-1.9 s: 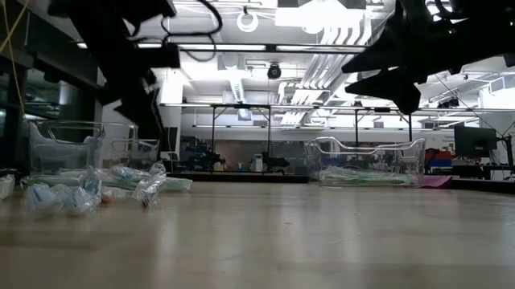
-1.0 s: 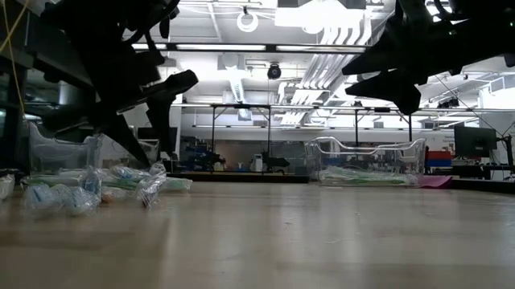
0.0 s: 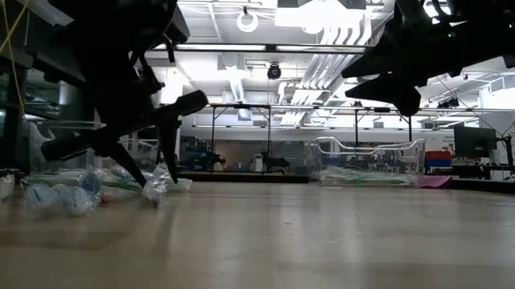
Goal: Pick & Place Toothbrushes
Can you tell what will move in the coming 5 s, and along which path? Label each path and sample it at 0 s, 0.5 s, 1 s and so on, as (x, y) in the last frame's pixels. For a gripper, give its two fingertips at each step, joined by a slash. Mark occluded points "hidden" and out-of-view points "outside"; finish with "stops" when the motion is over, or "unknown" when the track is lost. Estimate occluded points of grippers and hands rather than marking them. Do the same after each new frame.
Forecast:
wrapped pink toothbrush: (156, 189) (175, 191) (203, 159) (230, 128) (253, 100) (270, 78) (278, 63) (286, 58) (290, 56) stops
robot's left gripper: (178, 180)/(157, 191) (171, 184)/(168, 186) (192, 163)/(190, 165) (224, 126)/(224, 126) (249, 96)/(249, 97) (259, 80)/(259, 80) (264, 74)/(264, 74) (277, 71)/(277, 71) (279, 71)/(279, 71) stops
robot's right gripper: (341, 77)/(345, 94) (341, 77)/(345, 94) (341, 78)/(345, 95) (341, 82)/(345, 98) (333, 77)/(334, 95) (358, 37)/(346, 60) (356, 21)/(345, 43) (346, 38)/(341, 54) (330, 14)/(326, 31) (315, 12)/(314, 28) (316, 8)/(315, 13)

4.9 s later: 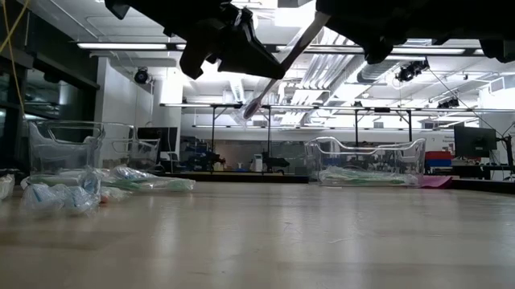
wrapped pink toothbrush: (291, 56) (288, 61) (286, 67) (295, 56) (333, 31) (396, 14) hidden hidden hidden hidden hidden
robot's left gripper: (281, 69)/(281, 70) (280, 71)/(279, 73) (273, 78)/(271, 85) (236, 61)/(229, 72) (192, 58)/(183, 71) (190, 60)/(181, 73) (190, 61)/(181, 73) (182, 69)/(170, 80) (181, 69)/(170, 81) (181, 69)/(170, 81) (171, 77)/(159, 88)
robot's right gripper: (316, 6)/(315, 16) (315, 10)/(315, 12) (315, 19)/(315, 21) (323, 9)/(323, 11) outside outside outside outside outside outside outside

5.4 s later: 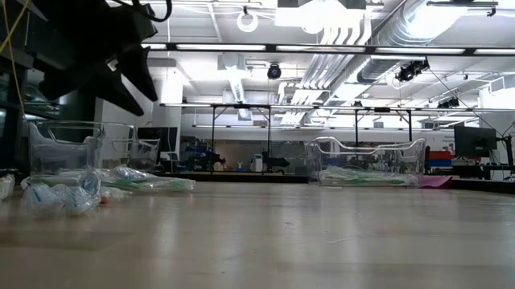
wrapped blue toothbrush: (135, 175) (135, 175) (135, 175) (135, 175) (135, 176) (141, 175) (173, 163) (215, 134) (267, 89) (272, 56) (189, 36)
clear plastic bin: (80, 154) (80, 154) (78, 154) (77, 154) (77, 154) (82, 154) (95, 153) stops
robot's left gripper: (155, 98)/(144, 111) (152, 109)/(150, 118) (153, 148)/(156, 154) (156, 165)/(159, 172) (153, 175)/(155, 183) (160, 178)/(160, 178) (184, 161)/(184, 161) (226, 130)/(226, 130) (294, 53)/(294, 53) (295, 36)/(295, 36) (203, 33)/(203, 33)
robot's right gripper: outside outside outside/(510, 50) outside/(508, 51) outside/(507, 50) outside/(507, 50) outside/(507, 50) (469, 30)/(461, 52) (410, 31)/(401, 50) stops

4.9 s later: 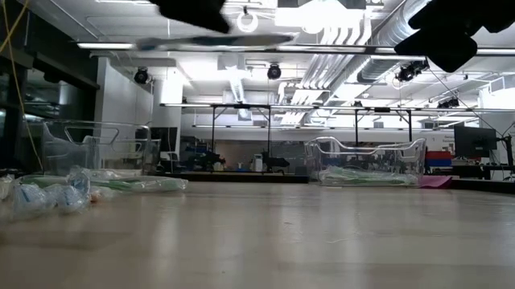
wrapped blue toothbrush: (216, 42) (84, 14) hidden hidden hidden hidden hidden hidden hidden hidden hidden
robot's left gripper: (232, 32)/(232, 32) outside outside outside outside outside outside outside outside (74, 74)/(56, 77) (105, 75)/(79, 83)

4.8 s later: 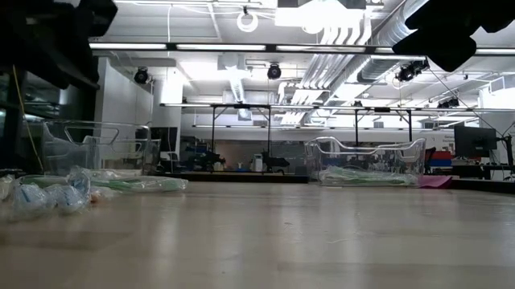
wrapped blue toothbrush: (71, 195) (71, 195) (71, 195) (71, 195) (71, 195) (71, 195) (71, 195) (71, 195) (71, 195) (68, 190) (64, 185)
wrapped light blue toothbrush: (33, 197) (33, 197) (33, 197) (33, 197) (33, 197) (33, 197) (33, 197) (29, 198) (26, 199) stops
robot's left gripper: (100, 76)/(75, 82) (106, 90)/(81, 98) (114, 105)/(89, 114) (110, 108)/(85, 117) (95, 137)/(70, 147) (98, 146)/(73, 158) (104, 145)/(80, 156) (98, 167)/(78, 176) (98, 167)/(77, 176) (92, 170)/(79, 175) (85, 168)/(85, 168)

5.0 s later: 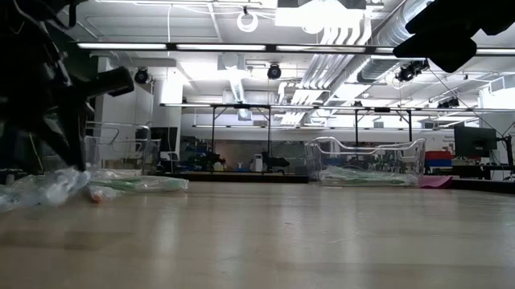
robot's left gripper: (85, 168)/(85, 168) (94, 116)/(94, 116) outside outside outside outside outside outside (53, 75)/(1, 81) (59, 80)/outside (73, 147)/(7, 155)

